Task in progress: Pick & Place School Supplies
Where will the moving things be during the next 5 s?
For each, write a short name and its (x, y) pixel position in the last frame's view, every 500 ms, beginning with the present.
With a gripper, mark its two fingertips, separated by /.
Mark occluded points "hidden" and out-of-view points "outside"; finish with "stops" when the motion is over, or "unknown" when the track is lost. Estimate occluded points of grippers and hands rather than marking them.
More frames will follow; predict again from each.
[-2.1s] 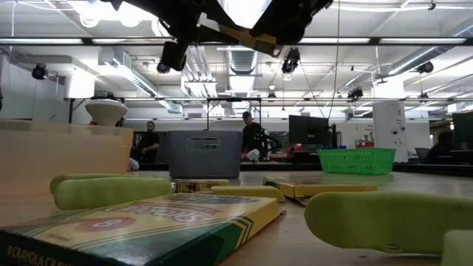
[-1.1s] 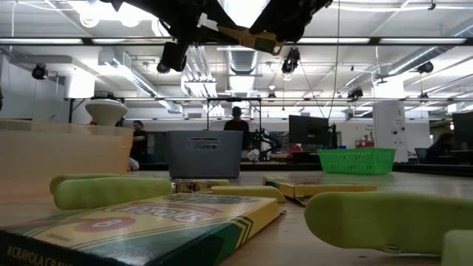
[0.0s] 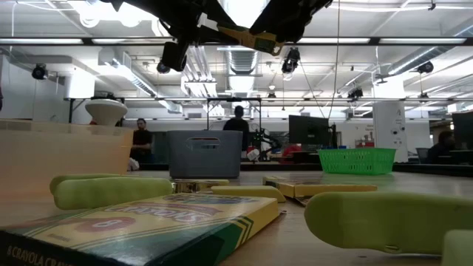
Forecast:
yellow and green crayon box: (241, 34) (241, 34) (240, 36) (240, 36) (240, 36) (236, 35) (224, 31) (206, 31) (152, 54) (98, 76) (76, 97)
robot's left gripper: (238, 41)/(241, 34) (238, 41)/(241, 34) (238, 41)/(241, 34) (239, 39)/(241, 36) (239, 40)/(241, 36) (239, 41)/(240, 37) (237, 39)/(239, 35) (204, 32)/(206, 29) (145, 46)/(148, 43) (82, 77)/(86, 75) (80, 104)/(84, 103)
robot's right gripper: (252, 32)/(256, 46) (251, 31)/(256, 47) (251, 30)/(256, 47) (251, 30)/(256, 47) (251, 28)/(257, 45) outside/(250, 13) outside/(254, 2) outside/(259, 10) stops

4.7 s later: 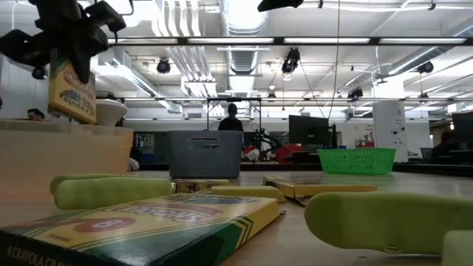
yellow and green crayon box: (72, 86) (79, 107) (81, 116) (79, 116) (74, 118) (69, 119) (76, 123) hidden hidden hidden hidden
robot's left gripper: (79, 86)/(83, 85) (89, 115)/(93, 113) (90, 119)/(95, 116) (91, 119)/(97, 116) (84, 123)/(89, 120) (81, 122)/(86, 119) (75, 116)/(93, 105) (61, 102)/(92, 85) (95, 86)/(116, 67) (144, 45)/(151, 21) (151, 20)/outside

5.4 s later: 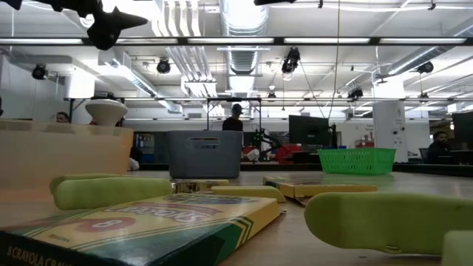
robot's left gripper: (147, 22)/outside (149, 30)/(147, 7) (150, 31)/(148, 8) (151, 33)/(149, 11) (151, 35)/(150, 13) stops
robot's right gripper: outside/(255, 4) outside/(255, 4) outside/(265, 7) outside/(290, 8) (305, 9)/(296, 55) (352, 43)/(329, 96) (336, 9)/(313, 72) outside/(286, 49) (314, 83)/(289, 124) (299, 127)/(287, 146) (303, 145)/(291, 160)

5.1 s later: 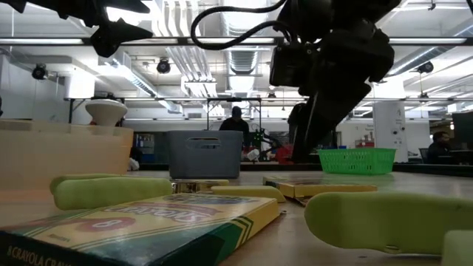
robot's right gripper: (309, 148)/(295, 164) (315, 172)/(298, 187) (318, 187)/(298, 196) (316, 188)/(301, 195) (308, 158)/(305, 173) (298, 105)/(319, 133) (307, 110)/(330, 137) (307, 108)/(342, 142) (269, 133)/(313, 166) (284, 115)/(339, 131) (270, 138)/(331, 148)

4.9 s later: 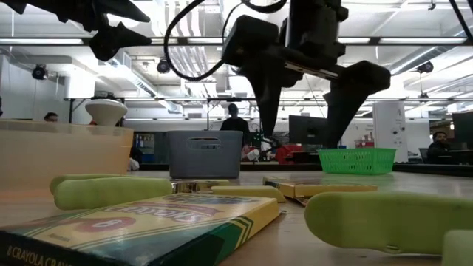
robot's right gripper: (271, 135)/(331, 146) (271, 137)/(329, 148) (270, 105)/(322, 125) (272, 110)/(328, 145) (281, 123)/(349, 146) (278, 129)/(345, 151) (277, 147)/(345, 167) (279, 156)/(346, 175) (278, 164)/(344, 182) (280, 165)/(345, 183) (238, 133)/(299, 162)

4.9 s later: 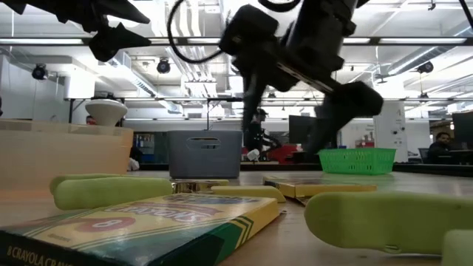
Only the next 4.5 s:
yellow and green crayon box: (320, 188) (320, 188) (347, 188) (377, 188) stops
robot's right gripper: (243, 131)/(303, 159) (206, 131)/(268, 171) (222, 150)/(285, 183) (278, 149)/(336, 168) (327, 150)/(384, 155) (331, 166)/(390, 167) (341, 181)/(399, 178) (339, 189)/(397, 187) (345, 199)/(404, 196) (346, 199)/(405, 196)

